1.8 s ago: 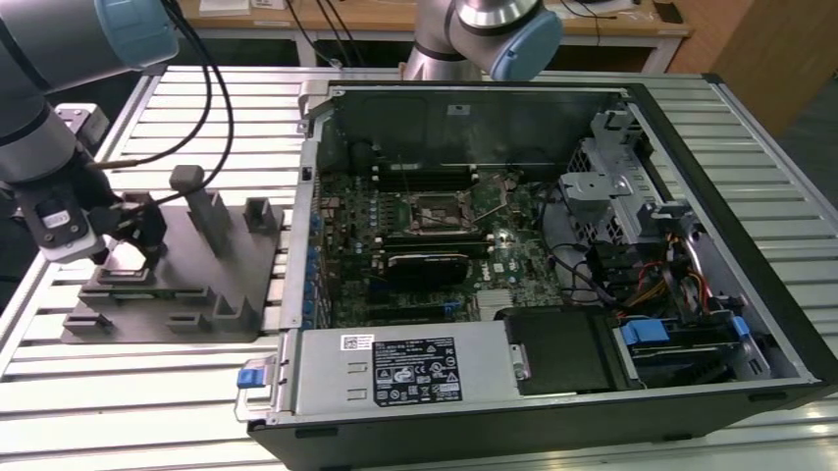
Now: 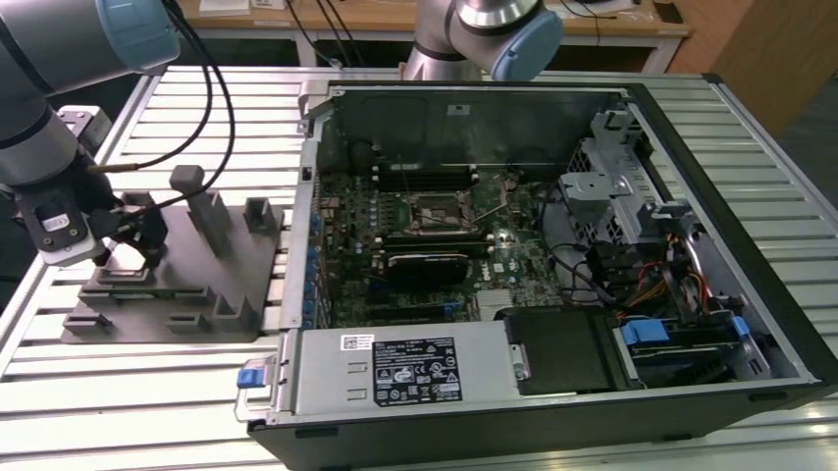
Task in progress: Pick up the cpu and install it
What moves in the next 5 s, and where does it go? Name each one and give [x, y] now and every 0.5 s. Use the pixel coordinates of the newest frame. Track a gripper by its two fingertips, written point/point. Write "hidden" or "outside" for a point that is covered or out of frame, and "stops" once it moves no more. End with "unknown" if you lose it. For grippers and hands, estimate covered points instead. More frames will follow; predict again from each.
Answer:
silver CPU chip: [128, 259] [128, 259] [128, 259] [128, 259] [128, 259] [128, 259] [126, 257] [123, 253] [118, 247] [112, 242] [109, 238]
gripper: [162, 266]/[114, 265] [159, 266]/[118, 265] [159, 266]/[118, 265] [159, 266]/[118, 265] [156, 266]/[121, 265] [156, 266]/[121, 265] [154, 263]/[119, 263] [151, 259]/[115, 259] [147, 255]/[111, 254] [144, 250]/[107, 249] [141, 246]/[103, 245]

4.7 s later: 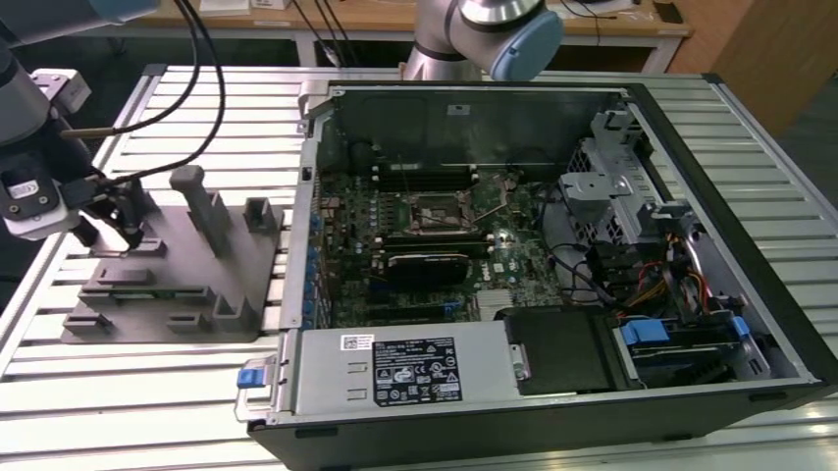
silver CPU chip: [110, 239] [109, 238] [109, 237] [108, 236] [105, 233] [101, 228] [95, 222] [91, 216] [85, 211] [80, 205] [73, 198]
gripper: [142, 248]/[105, 247] [141, 246]/[103, 245] [141, 246]/[103, 245] [140, 246]/[103, 245] [138, 242]/[100, 241] [134, 237]/[95, 236] [130, 232]/[91, 231] [126, 227]/[86, 226] [121, 221]/[81, 220] [116, 215]/[75, 214] [111, 208]/[69, 207]

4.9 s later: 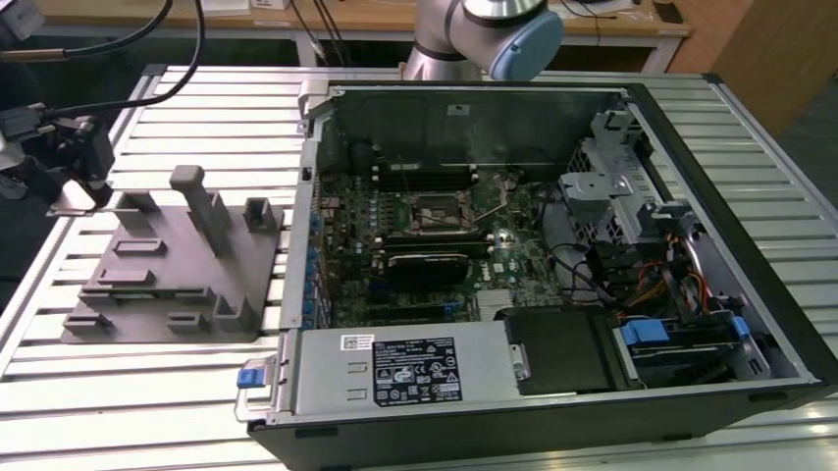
silver CPU chip: [75, 199] [68, 192] [62, 186] [55, 179] [48, 170] [41, 161] [34, 152] [26, 142] [21, 134] [16, 126] [11, 119]
gripper: [112, 209]/[70, 208] [107, 202]/[64, 201] [102, 196]/[58, 195] [97, 189]/[53, 188] [91, 181]/[45, 180] [84, 173]/[38, 172] [79, 165]/[31, 164] [72, 157]/[23, 155] [65, 148]/[16, 147] [59, 140]/[9, 138] [53, 132]/[1, 130]

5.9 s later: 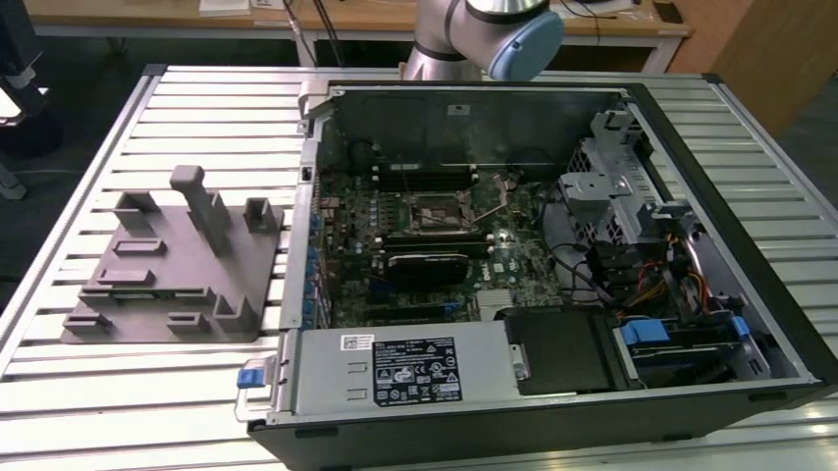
silver CPU chip: [3, 105] [14, 105] [25, 106] [45, 106] [64, 106] [84, 106] [109, 106] [129, 106] [150, 106] [170, 106] [189, 106]
gripper: [47, 124]/outside [54, 124]/[2, 122] [72, 124]/[20, 122] [92, 124]/[40, 122] [111, 124]/[59, 122] [130, 124]/[79, 122] [150, 123]/[99, 122] [168, 123]/[118, 122] [187, 123]/[137, 122] [207, 123]/[157, 122] [227, 123]/[177, 122]

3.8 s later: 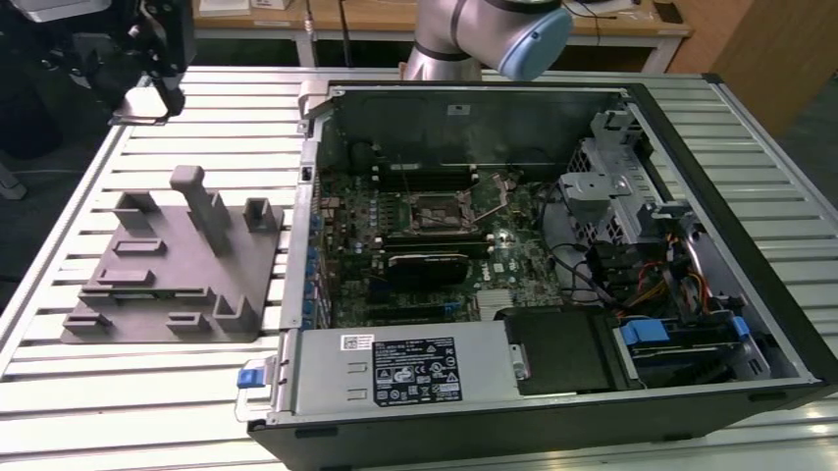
silver CPU chip: [141, 106] [162, 106] [181, 106] [200, 106] [220, 106] [243, 106] [260, 105] [279, 105] [298, 105] [317, 105] [335, 105]
gripper: [180, 124]/[129, 122] [199, 123]/[148, 122] [219, 123]/[169, 122] [239, 123]/[189, 122] [257, 123]/[208, 122] [275, 123]/[226, 122] [294, 123]/[245, 122] [312, 123]/[264, 122] [330, 123]/[282, 122] [348, 123]/[300, 122] [365, 123]/[317, 122]

